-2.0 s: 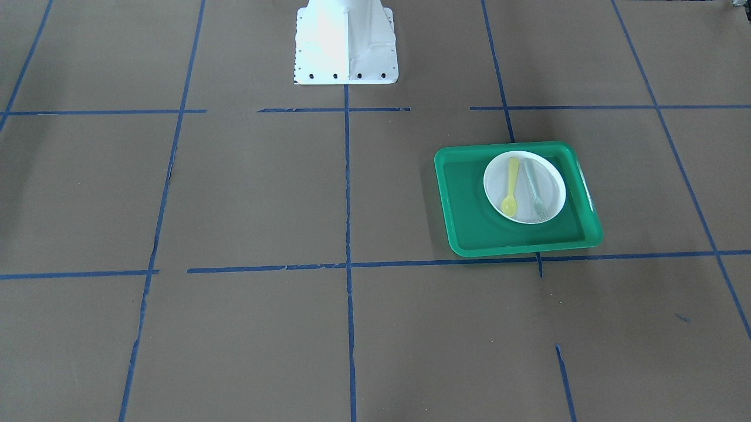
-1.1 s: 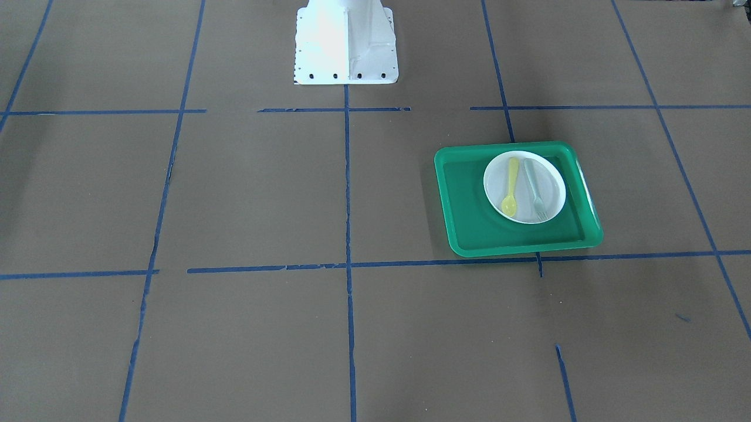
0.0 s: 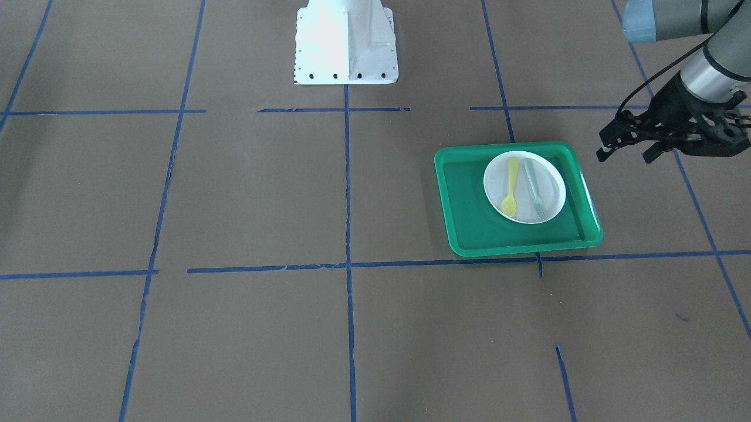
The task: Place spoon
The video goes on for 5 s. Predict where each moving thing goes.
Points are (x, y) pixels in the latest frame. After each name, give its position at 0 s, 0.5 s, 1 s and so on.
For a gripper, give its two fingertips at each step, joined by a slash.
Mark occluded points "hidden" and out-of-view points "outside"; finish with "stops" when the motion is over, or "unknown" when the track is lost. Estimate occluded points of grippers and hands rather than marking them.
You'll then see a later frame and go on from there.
robot's left gripper: (649, 162)/(604, 159) (591, 167)/(546, 163) (550, 188)/(507, 185) (535, 197)/(504, 194) (531, 201)/(501, 198) (523, 196)/(494, 193) (523, 193)/(494, 190) (523, 196)/(494, 192) (519, 197)/(496, 194) (513, 196)/(500, 194) (514, 191)/(507, 191)

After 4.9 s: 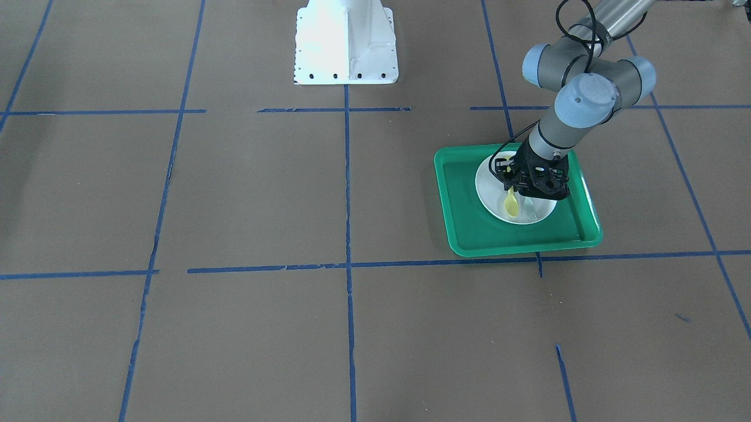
yellow plastic spoon: (512, 189) (498, 182) (485, 175) (475, 174) (470, 182) (464, 189) (465, 193) (468, 196) stops
robot's left gripper: (513, 192)/(506, 191) (516, 185)/(510, 184) (498, 169)/(492, 169) (470, 180)/(464, 180) (464, 188)/(458, 188) (464, 193)/(458, 193) (469, 196)/(463, 196) (476, 198)/(462, 198) (490, 194)/(452, 196) (504, 185)/(462, 185) (630, 197)/(576, 191)

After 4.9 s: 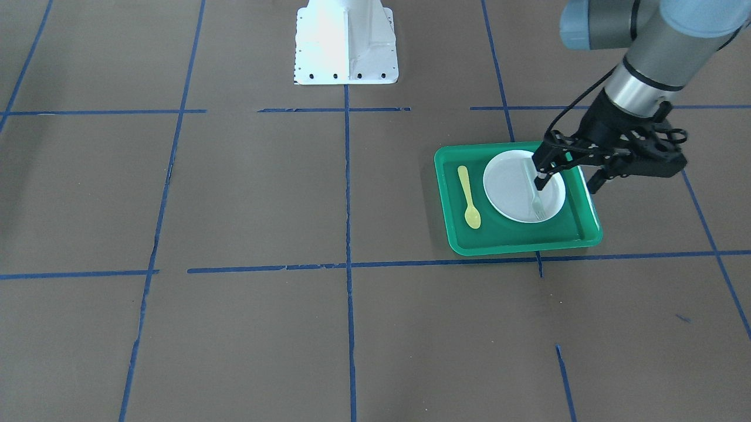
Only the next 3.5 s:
robot's left gripper: (588, 192)/(538, 188) outside/(701, 199) outside outside stops

